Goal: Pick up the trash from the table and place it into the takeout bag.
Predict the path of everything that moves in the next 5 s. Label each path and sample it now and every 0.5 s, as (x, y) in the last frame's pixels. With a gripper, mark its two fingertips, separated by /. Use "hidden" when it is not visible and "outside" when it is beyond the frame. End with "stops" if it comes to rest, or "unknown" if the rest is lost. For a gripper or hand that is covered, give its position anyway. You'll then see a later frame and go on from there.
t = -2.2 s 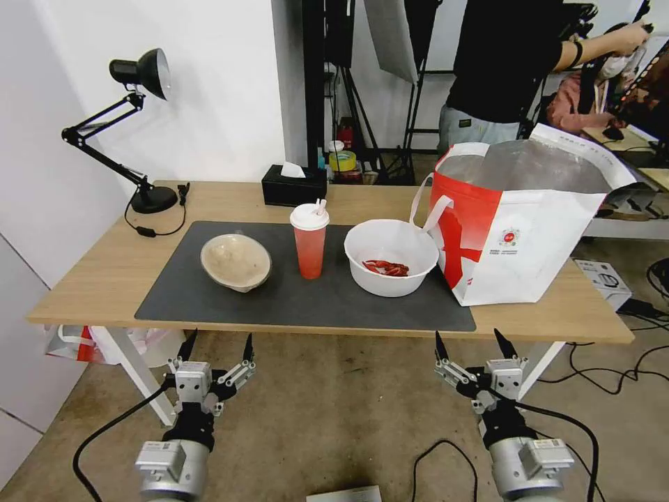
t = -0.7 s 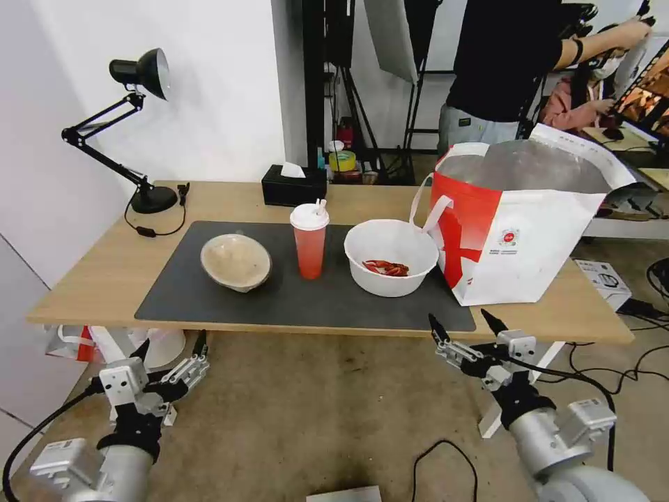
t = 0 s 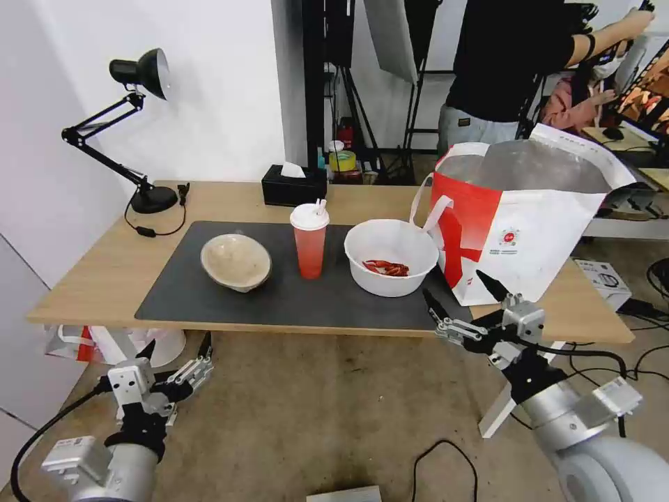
robot's right gripper: (476, 272)/(424, 291) (448, 248)/(404, 277) (436, 232)/(399, 256) (435, 209)/(400, 225) (418, 209)/(388, 232) (400, 214)/(370, 238) (405, 246)/(379, 275) (399, 260)/(376, 293) (389, 260)/(368, 293) (384, 259)/(363, 291) (386, 259)/(365, 288)

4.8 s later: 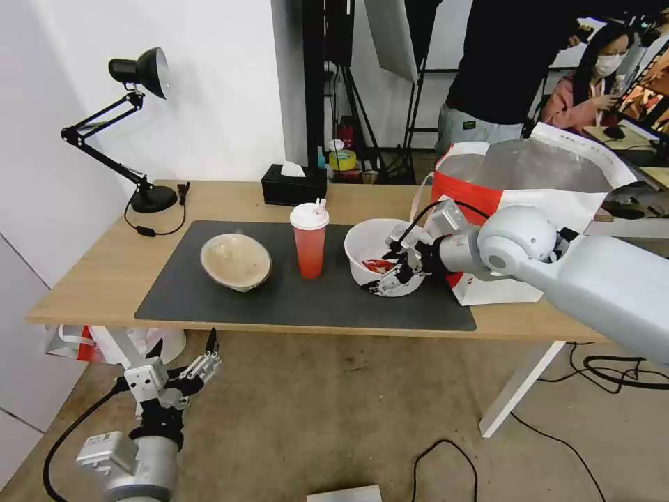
white plastic bowl with crayfish: (391, 257) (391, 257) (391, 257) (391, 257) (394, 256) (397, 256) (395, 254) (386, 250) (377, 246) (373, 234) (376, 215)
robot's left gripper: (160, 345)/(215, 331) (162, 346)/(216, 332) (166, 346)/(219, 332) (165, 344)/(218, 331) (165, 343)/(218, 329) (164, 342)/(217, 328) (166, 340)/(217, 326) (165, 340)/(217, 326) (163, 337)/(215, 323) (165, 335)/(216, 320) (167, 332)/(218, 318)
robot's right gripper: (385, 258)/(363, 288) (388, 259)/(366, 287) (390, 256)/(369, 283) (389, 257)/(368, 284) (388, 263)/(370, 284) (379, 273)/(374, 280) (376, 274)/(376, 274) (363, 261)/(362, 261) (346, 261)/(346, 261) (341, 246)/(341, 246) (344, 226)/(344, 227)

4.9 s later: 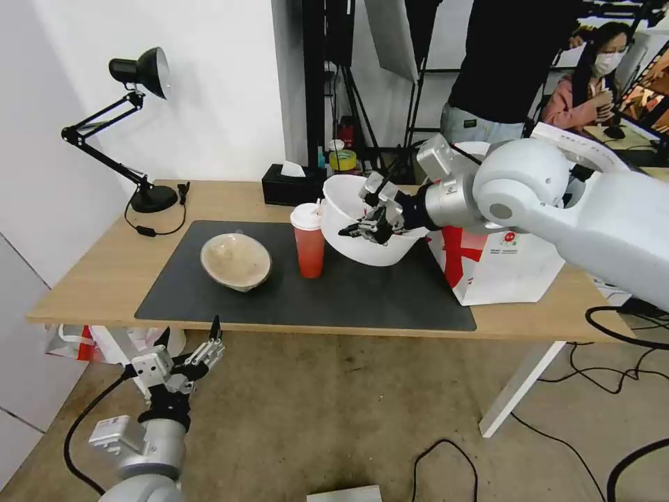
white plastic bowl with crayfish: (373, 220) (388, 195) (403, 170) (412, 116) (439, 96) (473, 126) (499, 152) (511, 178) (508, 204) hidden hidden
robot's right gripper: (342, 233)/(342, 233) (356, 210)/(356, 210) (370, 180)/(370, 180) (377, 114)/(376, 114) (402, 99)/(402, 99) (424, 119)/(424, 119) (467, 156)/(467, 156) (481, 182)/(480, 182) (481, 175)/(469, 181) (486, 164)/(454, 179) (489, 126)/(452, 145)

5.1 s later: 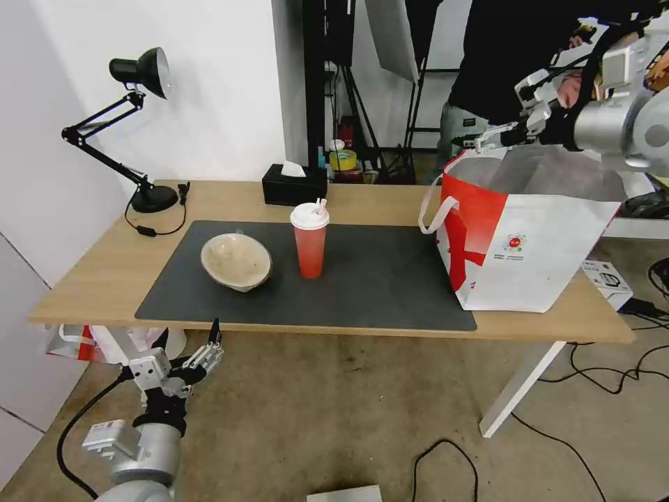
robot's right gripper: (493, 119)/(456, 138) (493, 63)/(445, 76) (478, 162)/(418, 174) (500, 245)/(436, 250) (486, 301)/(424, 302) (490, 330)/(430, 325) (483, 342)/(425, 338) (471, 338)/(415, 339) (412, 261)/(363, 296) (375, 250)/(339, 273) (359, 234)/(322, 251)

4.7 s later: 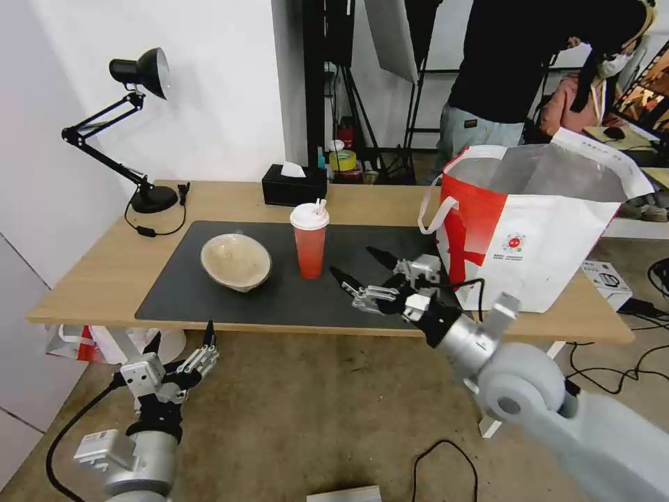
robot's left gripper: (158, 338)/(212, 324) (157, 341)/(210, 327) (159, 345)/(212, 329) (159, 346)/(213, 331) (160, 345)/(214, 330) (165, 342)/(218, 328) (167, 341)/(220, 326) (166, 339)/(218, 324) (166, 340)/(219, 324) (171, 344)/(222, 329) (170, 344)/(220, 328)
robot's right gripper: (368, 249)/(333, 270) (357, 236)/(321, 250) (373, 229)/(334, 240) (399, 218)/(359, 222) (397, 228)/(359, 231) (381, 241)/(345, 251) (377, 221)/(341, 231) (361, 222)/(325, 235) (350, 242)/(314, 257) (343, 246)/(307, 260) (332, 248)/(296, 260)

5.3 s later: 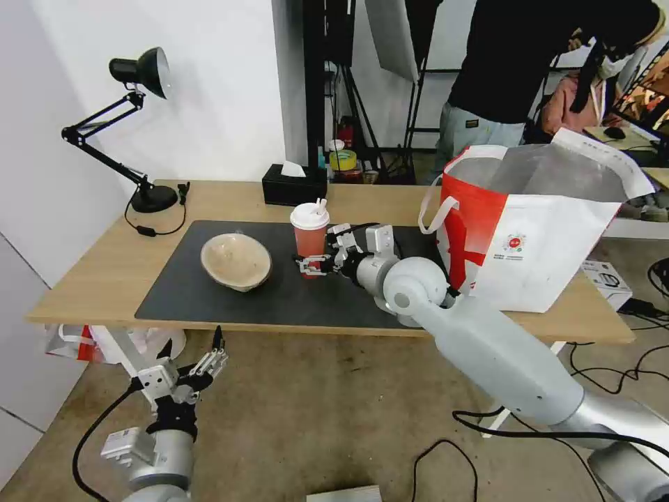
red cup with white lid: (309, 240) (309, 240) (309, 240) (309, 240) (308, 238) (290, 228) (281, 223) stops
robot's right gripper: (330, 246)/(294, 257) (331, 245)/(295, 254) (329, 245)/(293, 252) (327, 243)/(291, 249) (322, 244)/(292, 247) (309, 246)/(298, 247) (305, 247)/(305, 247) (308, 242)/(308, 242) (328, 200)/(309, 200) (349, 187)/(311, 186) (343, 175)/(306, 169)

